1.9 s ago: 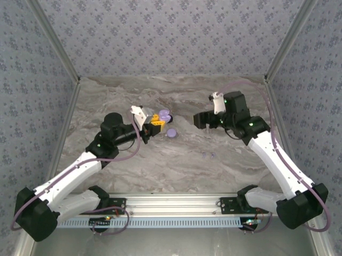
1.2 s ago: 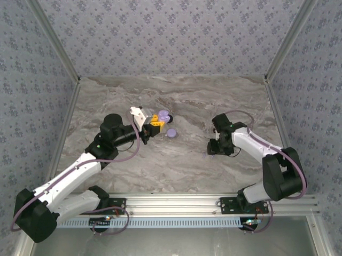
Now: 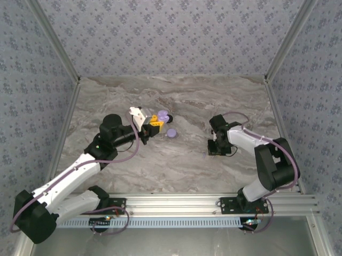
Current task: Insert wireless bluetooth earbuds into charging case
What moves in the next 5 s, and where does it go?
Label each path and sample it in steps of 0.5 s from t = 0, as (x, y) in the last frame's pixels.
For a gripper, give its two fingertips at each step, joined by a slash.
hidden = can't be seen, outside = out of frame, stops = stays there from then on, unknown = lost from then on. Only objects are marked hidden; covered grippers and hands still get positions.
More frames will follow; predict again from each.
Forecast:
purple earbud charging case: (163, 116) (170, 116) (176, 116) (177, 116) (177, 117) (177, 117) (177, 117) (177, 117) (175, 116) (173, 116) (172, 116)
robot's left gripper: (161, 118)/(163, 121) (167, 119)/(169, 121) (175, 119)/(176, 121) (176, 119)/(177, 122) (176, 120)/(178, 122) (176, 120)/(178, 123) (176, 120)/(178, 123) (176, 119)/(178, 122) (174, 118)/(175, 120) (170, 119)/(172, 121) (170, 118)/(172, 121)
robot's right gripper: (211, 153)/(215, 153) (203, 124)/(207, 124) (185, 115)/(188, 114) (181, 112)/(184, 111) (179, 112)/(183, 111) (179, 114)/(183, 112) (177, 116)/(182, 114) (176, 110)/(185, 107) (194, 110)/(208, 108) (204, 150)/(211, 150) (204, 150)/(210, 150)

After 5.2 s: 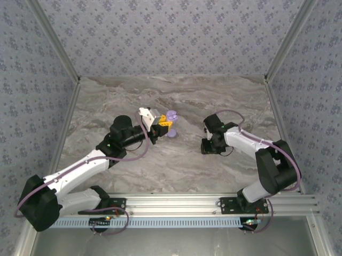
robot's right gripper: (204, 151)/(209, 151) (203, 151)/(208, 151) (202, 152)/(208, 152) (204, 152)/(212, 152) (203, 152)/(212, 152) (204, 153)/(213, 153) (206, 157)/(214, 157) (205, 156)/(212, 155) (206, 156)/(210, 156) (199, 121)/(203, 121) (180, 105)/(183, 104)

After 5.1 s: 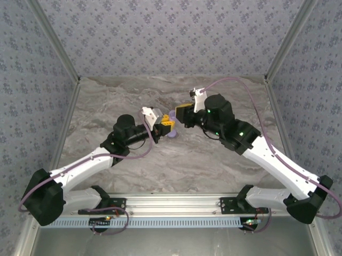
purple earbud charging case: (173, 116) (173, 116) (173, 116) (173, 116) (173, 115) (173, 115) (173, 115) (172, 116) (162, 116) (153, 117) (147, 133)
robot's left gripper: (173, 118)/(174, 121) (173, 118)/(175, 120) (173, 118)/(174, 120) (172, 118)/(174, 121) (172, 117)/(174, 120) (172, 117)/(174, 119) (173, 119)/(175, 122) (174, 119)/(176, 122) (174, 120)/(176, 123) (152, 111)/(154, 112) (147, 134)/(149, 134)
robot's right gripper: (176, 107)/(180, 106) (172, 109)/(176, 108) (172, 111)/(176, 110) (172, 112)/(176, 111) (170, 112)/(174, 111) (170, 106)/(182, 102) (168, 116)/(180, 110) (167, 122)/(176, 114) (168, 126)/(178, 116) (186, 115)/(202, 110) (192, 123)/(209, 121)

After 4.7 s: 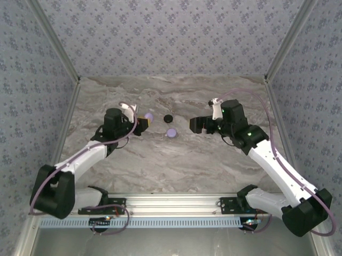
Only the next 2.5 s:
purple earbud charging case: (149, 117) (147, 135) stops
robot's left gripper: (147, 119)/(149, 119) (147, 137)/(149, 137) (141, 135)/(149, 135) (123, 117)/(137, 118) (98, 120)/(118, 118) (91, 124)/(111, 122)
robot's right gripper: (191, 120)/(208, 118) (191, 123)/(209, 122) (198, 121)/(216, 120) (232, 111)/(252, 115) (235, 127)/(254, 131) (228, 125)/(246, 126)

